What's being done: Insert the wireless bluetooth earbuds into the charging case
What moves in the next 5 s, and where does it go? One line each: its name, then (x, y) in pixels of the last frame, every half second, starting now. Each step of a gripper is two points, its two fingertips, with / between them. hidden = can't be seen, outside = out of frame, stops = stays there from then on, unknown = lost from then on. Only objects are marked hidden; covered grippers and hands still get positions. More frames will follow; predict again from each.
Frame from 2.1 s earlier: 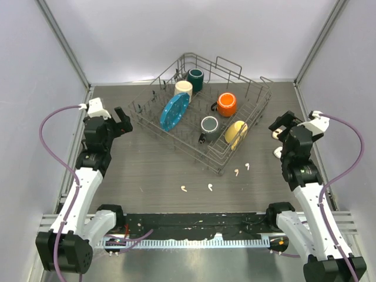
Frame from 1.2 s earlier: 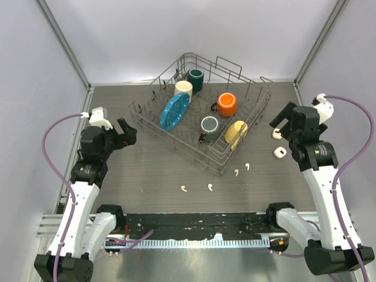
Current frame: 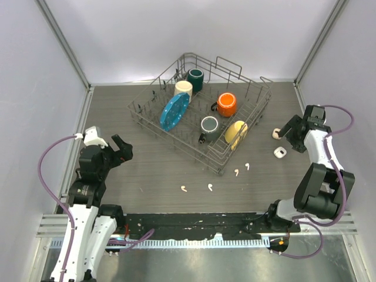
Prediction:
beige charging case: (277, 134) (277, 134) (277, 134) (277, 134) (277, 134) (269, 121) (261, 108) (240, 117) (214, 132) (189, 147) (188, 148)
robot's left gripper: (112, 153)/(131, 145) (113, 153)/(132, 146) (114, 154)/(132, 146) (115, 153)/(133, 145) (115, 153)/(133, 145) (121, 150)/(139, 144) (131, 140)/(147, 137) (140, 135)/(153, 132) (159, 140)/(168, 139) (178, 150)/(188, 151) (185, 151)/(190, 152)
robot's right gripper: (280, 137)/(293, 147) (276, 136)/(287, 144) (273, 131)/(284, 137) (272, 133)/(284, 140) (275, 134)/(283, 139) (283, 117)/(292, 123) (262, 107)/(272, 106) (205, 134)/(214, 127) (185, 153)/(193, 143) (187, 156)/(194, 145) (185, 158)/(191, 146)

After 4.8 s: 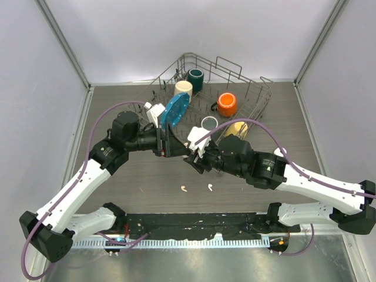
beige charging case: (188, 148) hidden (186, 149) (166, 141) (168, 140) (170, 140) (171, 138) (171, 139) (172, 141) (172, 140) (174, 143)
robot's left gripper: (182, 150)/(190, 151) (189, 154)/(191, 155) (185, 151)/(187, 151) (166, 141)/(169, 143) (170, 139)/(172, 142) (171, 138)/(173, 142) (172, 136)/(175, 140) (172, 136)/(175, 141) (174, 139)/(176, 143) (172, 140)/(175, 144) (178, 145)/(180, 150)
robot's right gripper: (185, 158)/(191, 146) (186, 159)/(191, 147) (185, 160)/(197, 141) (195, 136)/(211, 131) (181, 136)/(189, 143) (176, 130)/(179, 140) (171, 133)/(171, 141) (171, 134)/(171, 141) (171, 136)/(174, 143) (182, 139)/(191, 139) (182, 148)/(192, 145)

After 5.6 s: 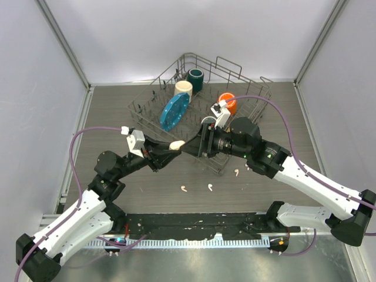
beige charging case: (177, 146) (175, 144) (172, 143) (168, 143) (164, 146) stops
robot's left gripper: (179, 147)/(181, 151) (178, 149)/(180, 154) (174, 146)/(177, 151) (169, 145)/(172, 149) (165, 147)/(168, 152) stops
robot's right gripper: (182, 147)/(190, 145) (178, 140)/(188, 141) (178, 142)/(184, 146) (201, 143)/(210, 143) (233, 155)/(243, 157) (238, 170)/(247, 172) (238, 172)/(246, 174) (235, 171)/(242, 173) stops

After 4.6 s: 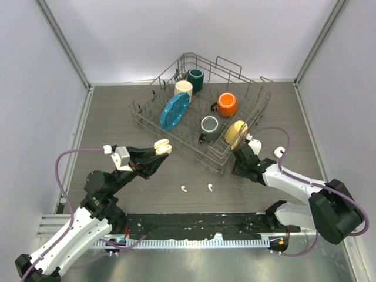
beige charging case: (163, 147) (163, 147) (162, 147) (162, 147) (161, 147) (161, 148) (160, 148) (160, 148) (160, 147) (165, 149) (170, 150)
robot's left gripper: (165, 148)/(168, 153) (164, 148)/(168, 153) (164, 149)/(168, 153) (163, 149)/(166, 153) (163, 149)/(166, 153) (163, 149)/(166, 153) (162, 149)/(166, 153) (162, 149)/(165, 153) (162, 149)/(165, 153) (164, 148)/(168, 152) (172, 152)/(175, 156)
robot's right gripper: (236, 170)/(241, 171) (237, 173)/(240, 174) (234, 180)/(237, 181) (232, 180)/(238, 181) (232, 181)/(238, 182) (233, 181)/(238, 181) (233, 180)/(239, 181) (235, 180)/(238, 181) (235, 173)/(239, 174) (240, 155)/(244, 155) (224, 138)/(228, 138)

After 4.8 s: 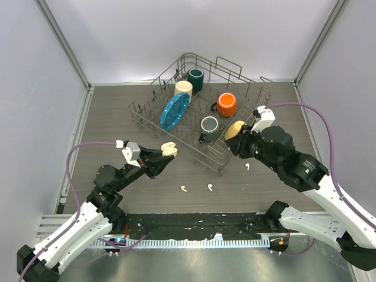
beige charging case: (169, 150) (173, 150) (174, 151) (174, 153) (174, 154) (175, 154) (176, 154) (177, 154) (175, 153) (174, 152) (172, 150)
robot's left gripper: (170, 151)/(173, 155) (174, 152)/(177, 156) (175, 153)/(177, 157) (176, 155)/(178, 160) (176, 156)/(178, 161) (176, 155)/(178, 161) (177, 155)/(179, 160) (177, 155)/(179, 160) (175, 154)/(177, 159) (174, 153)/(176, 158) (172, 151)/(175, 156)
robot's right gripper: (228, 141)/(231, 141) (214, 140)/(218, 139) (188, 154)/(192, 151) (182, 149)/(186, 147) (181, 150)/(185, 148) (180, 150)/(183, 148) (179, 150)/(183, 148) (180, 150)/(184, 148) (180, 151)/(184, 148) (177, 153)/(181, 150) (173, 157)/(189, 147)

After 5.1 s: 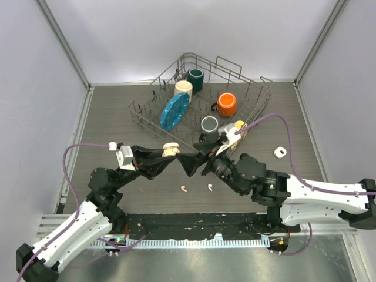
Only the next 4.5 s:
beige charging case: (171, 150) (170, 150) (170, 149) (170, 149) (170, 149) (169, 147) (169, 147) (170, 148) (167, 150) (158, 151)
robot's left gripper: (172, 150)/(174, 155) (172, 150)/(174, 155) (172, 150)/(174, 155) (172, 149)/(174, 154) (172, 149)/(175, 154) (172, 148)/(174, 154) (172, 149)/(174, 154) (174, 150)/(176, 155) (168, 151)/(171, 156) (158, 152)/(161, 156)
robot's right gripper: (177, 153)/(193, 144) (183, 135)/(194, 136) (174, 146)/(183, 148) (169, 149)/(176, 152) (167, 152)/(171, 154) (168, 150)/(170, 152) (169, 151)/(172, 153) (170, 152)/(174, 153) (179, 148)/(186, 147) (196, 162)/(203, 162)

